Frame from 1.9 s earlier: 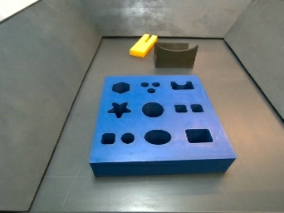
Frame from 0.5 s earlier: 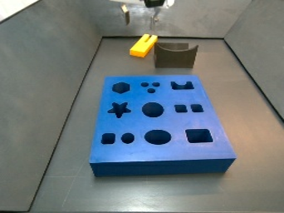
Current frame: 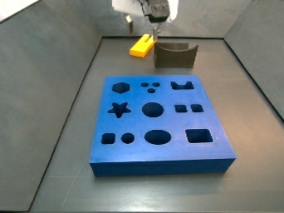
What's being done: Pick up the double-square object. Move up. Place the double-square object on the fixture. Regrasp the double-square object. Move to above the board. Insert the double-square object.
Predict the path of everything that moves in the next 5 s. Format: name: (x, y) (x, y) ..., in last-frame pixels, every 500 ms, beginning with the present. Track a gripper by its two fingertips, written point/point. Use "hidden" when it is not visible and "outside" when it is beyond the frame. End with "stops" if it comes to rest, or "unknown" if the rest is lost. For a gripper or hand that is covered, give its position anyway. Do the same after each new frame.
yellow double-square peg: (144, 45) (144, 45) (144, 45) (144, 46) (144, 46) (142, 47) (143, 37) (144, 27) (144, 16) (144, 3) (144, 0)
gripper: (154, 40)/(133, 35) (151, 50)/(130, 44) (150, 56)/(130, 50) (144, 54)/(135, 52) (145, 54)/(135, 52) (143, 55)/(134, 52) (144, 44)/(134, 42) (145, 35)/(135, 33) (145, 22)/(135, 20) (145, 7)/(134, 6) (152, 0)/outside

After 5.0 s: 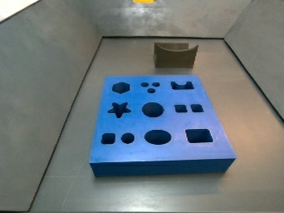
yellow double-square peg: (144, 0) (152, 0) (159, 1) (165, 4) (171, 9) (175, 14) (176, 18) (176, 26) (176, 40) (175, 45) (175, 48)
gripper: (152, 0)/outside (160, 0)/(146, 0) (167, 0)/(153, 0) (174, 8)/(160, 8) (181, 9)/(166, 10) (187, 9)/(172, 9) (190, 9)/(175, 8) (188, 19)/(174, 18) (186, 36)/(173, 36) (186, 42)/(172, 42) (195, 37)/(166, 37)

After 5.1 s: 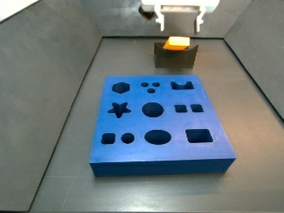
gripper: (196, 33)/(166, 33) (201, 12)/(168, 12) outside outside outside outside outside outside outside outside (199, 17)/(168, 16)

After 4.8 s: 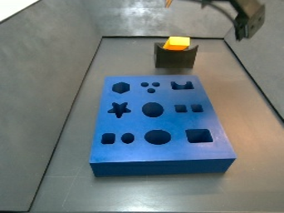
yellow double-square peg: (175, 48) (175, 48) (175, 48) (181, 32) (186, 20) hidden hidden hidden hidden (137, 2) (143, 3)
gripper: (200, 8)/(169, 7) (197, 27)/(167, 27) (194, 42)/(166, 42) (191, 32)/(177, 33) (198, 11)/(184, 11) outside outside outside outside outside outside

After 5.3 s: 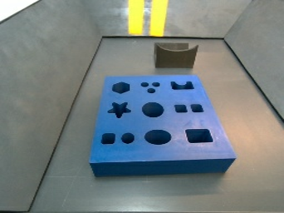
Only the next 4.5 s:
yellow double-square peg: (148, 4) (166, 4) (183, 8) (197, 20) (209, 38) (210, 57) (205, 67) (202, 72) (193, 78) (186, 91)
blue board with shaped holes: (160, 123) (160, 123) (160, 123) (160, 123) (160, 123) (160, 123) (160, 123) (160, 123) (155, 124) (151, 124)
gripper: outside outside outside outside (226, 3)/(201, 4) (225, 38)/(203, 39) (219, 42)/(197, 43) (216, 50)/(194, 51) (206, 53)/(185, 53) (199, 77)/(179, 77)

